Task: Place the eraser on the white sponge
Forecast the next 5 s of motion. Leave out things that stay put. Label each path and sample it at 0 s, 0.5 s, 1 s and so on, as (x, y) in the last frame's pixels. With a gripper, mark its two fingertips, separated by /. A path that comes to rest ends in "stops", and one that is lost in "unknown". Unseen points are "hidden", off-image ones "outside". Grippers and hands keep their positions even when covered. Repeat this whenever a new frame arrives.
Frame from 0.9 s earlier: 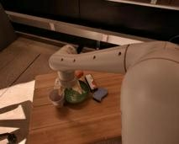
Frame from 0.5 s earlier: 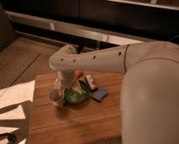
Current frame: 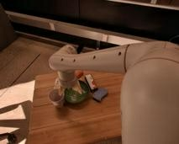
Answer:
robot's right gripper: (62, 95)/(80, 93) (62, 95)/(80, 93) (62, 95)/(80, 93) (60, 93)/(78, 91) (68, 80)/(84, 73) (75, 76)/(90, 70) (79, 76)/(95, 71) (80, 74)/(94, 68) (83, 75)/(95, 71) (86, 77)/(98, 74) (87, 79)/(99, 76)

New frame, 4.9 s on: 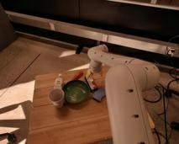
black eraser with white label: (91, 83) (91, 83) (91, 83) (92, 82) hidden hidden hidden hidden hidden (102, 88) (101, 90)
robot's right gripper: (87, 79)/(99, 76) (87, 80)/(99, 78) (86, 81)/(97, 78) (88, 82)/(94, 80) (94, 75)/(95, 75) (95, 71)/(96, 71) (94, 75)/(95, 74) (96, 76)/(97, 76) (97, 81)/(98, 80) (102, 84)/(103, 84) (99, 85)/(100, 85)

